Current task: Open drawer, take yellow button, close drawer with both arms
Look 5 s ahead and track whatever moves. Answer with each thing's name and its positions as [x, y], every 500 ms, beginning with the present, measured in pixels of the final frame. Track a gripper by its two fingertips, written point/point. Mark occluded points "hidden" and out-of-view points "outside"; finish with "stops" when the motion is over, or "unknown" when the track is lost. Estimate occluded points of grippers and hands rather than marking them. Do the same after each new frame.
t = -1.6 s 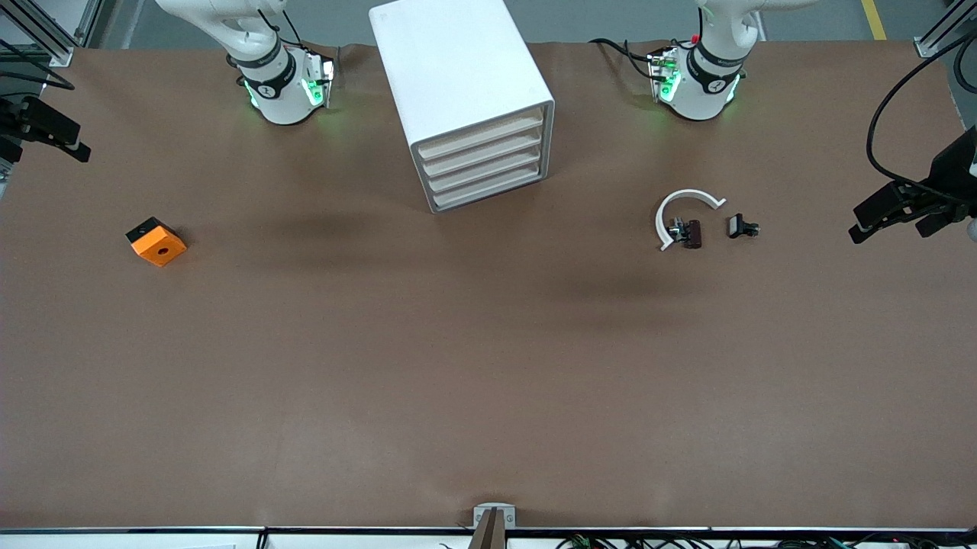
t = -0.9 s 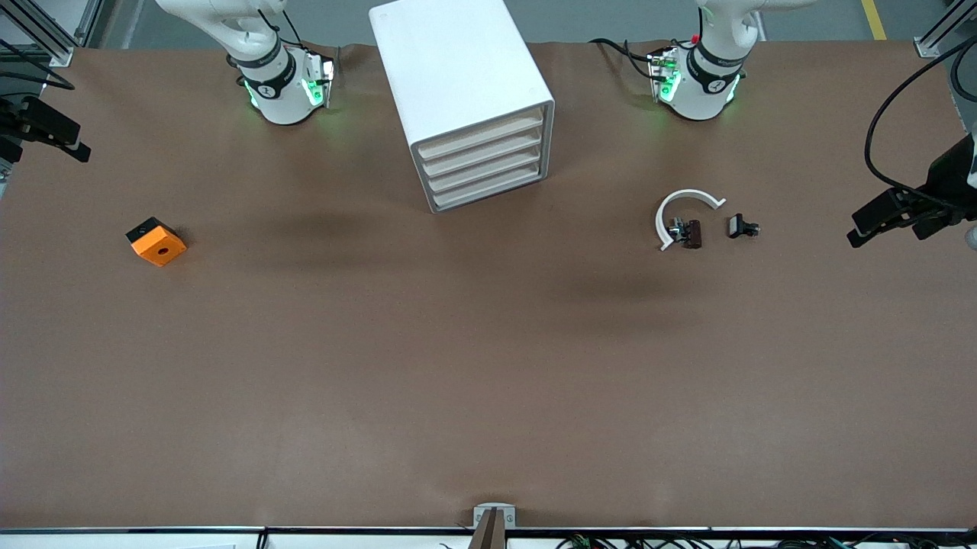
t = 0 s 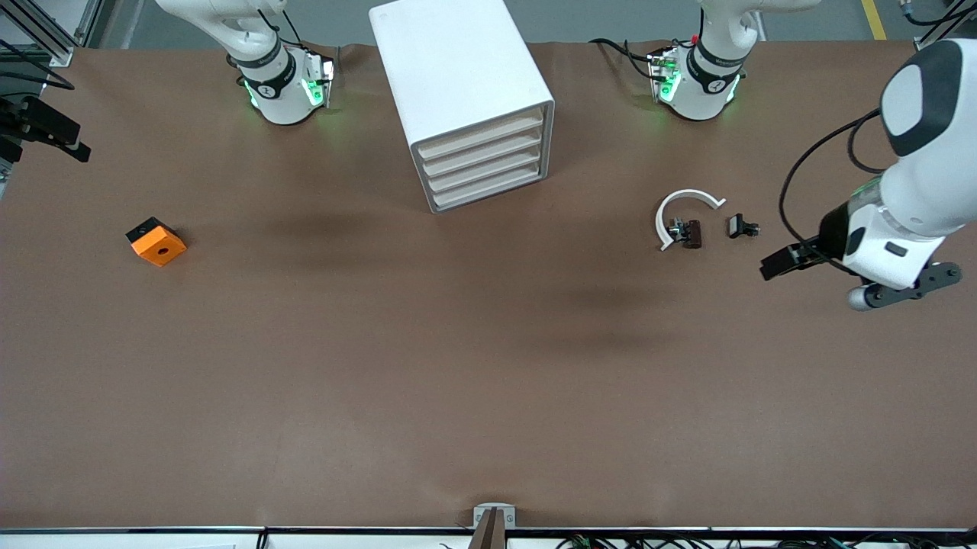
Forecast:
white drawer: [464, 76] [464, 76] [464, 76] [464, 76] [464, 76] [464, 76] [464, 76] [464, 76] [464, 76] [471, 93] [488, 136]
robot's left gripper: [767, 274]/[817, 259] [701, 280]/[740, 256] [621, 273]/[647, 235] [565, 269]/[581, 223] [538, 230]/[549, 192] [520, 188]/[528, 157] [520, 152]/[523, 138] [513, 128]/[515, 114] [513, 119]/[514, 116] [523, 136]/[524, 133] [545, 177]/[545, 174]

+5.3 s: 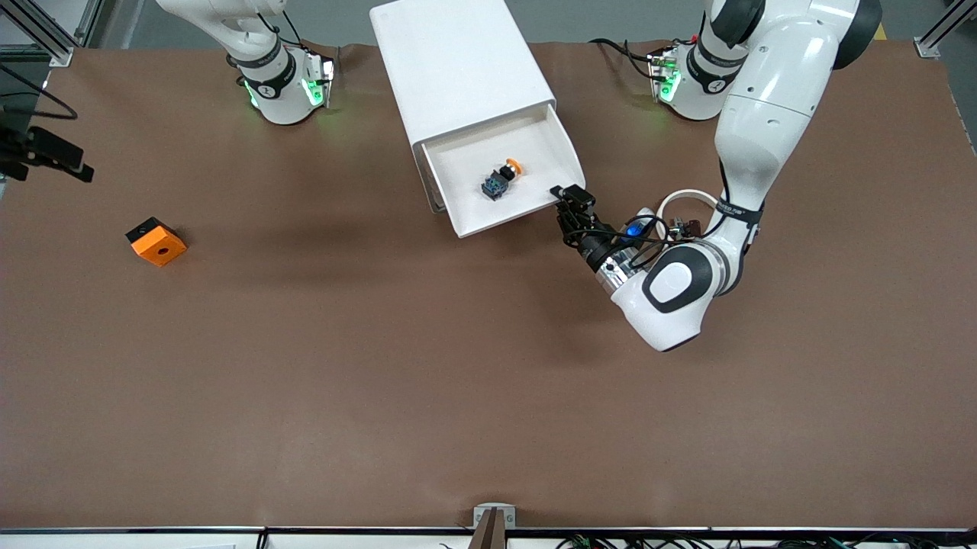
robot's left gripper: [551, 189]/[552, 185] [551, 205]/[557, 185] [568, 229]/[589, 190] [589, 274]/[621, 240] [592, 329]/[625, 300] [610, 367]/[645, 339] [620, 375]/[657, 349] [625, 378]/[663, 352] stops
robot's right gripper: [29, 176]/[90, 177] [53, 225]/[108, 228] [88, 216]/[139, 230] [202, 175]/[246, 201] [365, 154]/[408, 182] [439, 158]/[479, 184] [465, 163]/[504, 188] [470, 175]/[508, 199] [470, 177]/[507, 200] [480, 185]/[497, 197] [479, 191]/[495, 203]

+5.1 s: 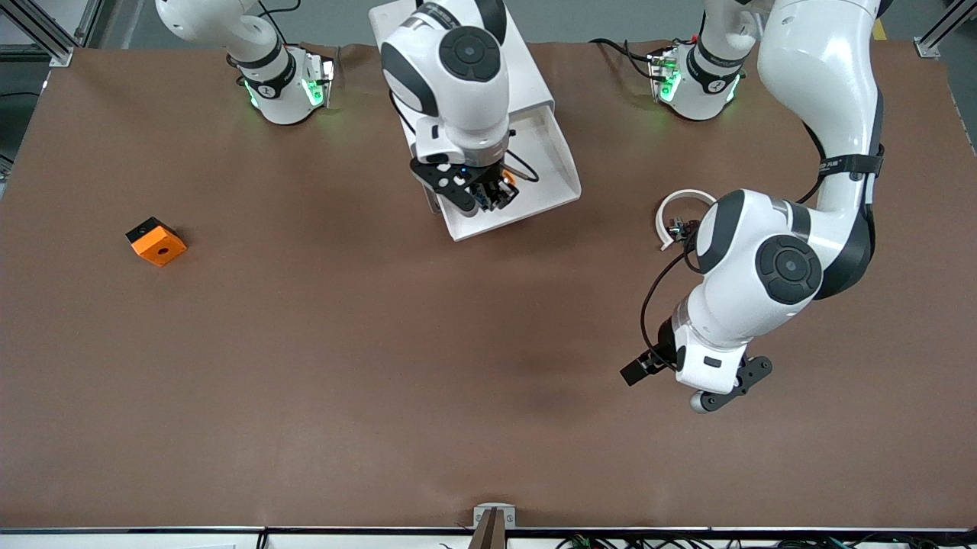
white drawer: [496, 163] [496, 163] [496, 163] [496, 163] [496, 163] [496, 163] [496, 163] [493, 157] [484, 143] [476, 117] [468, 90]
yellow-capped push button: [496, 186] [393, 235] [287, 282] [203, 320] [172, 347] [163, 357] [165, 363] stops
robot's left gripper: [629, 378]/[669, 353] [631, 380]/[671, 355] [612, 374]/[653, 351] [605, 371]/[647, 349] [571, 352]/[614, 334] [524, 312]/[569, 300] [505, 266]/[550, 256] [484, 243]/[528, 232] [466, 217]/[510, 208] [454, 186]/[497, 179] [446, 168]/[488, 160]
robot's right gripper: [476, 193]/[492, 205] [397, 237]/[416, 248] [270, 295]/[291, 302] [186, 334]/[207, 337] [155, 361]/[174, 363] [144, 369]/[162, 371] [150, 372]/[168, 373] [148, 379]/[171, 379] [132, 379]/[174, 378] [88, 340]/[135, 340] [54, 269]/[107, 270]

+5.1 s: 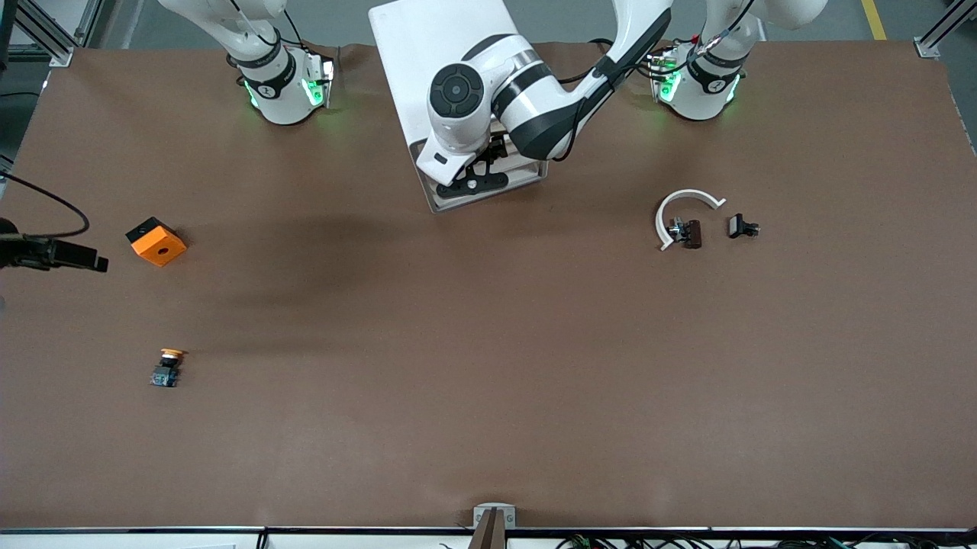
robot's left gripper: [445, 167]/[488, 159] [444, 159]/[486, 151] [445, 171]/[487, 161] [497, 244]/[540, 224] [572, 284]/[612, 258] [677, 278]/[725, 271] [800, 262]/[853, 260] [825, 246]/[880, 243] [820, 250]/[877, 248] [821, 256]/[879, 254] [840, 254]/[901, 252]
robot's right gripper: [50, 263]/[103, 264] [37, 242]/[92, 243] [53, 239]/[112, 238] [13, 211]/[79, 212] [3, 194]/[70, 195] [4, 177]/[71, 175] [18, 174]/[82, 172] [23, 163]/[85, 162] [20, 162]/[81, 162] stops

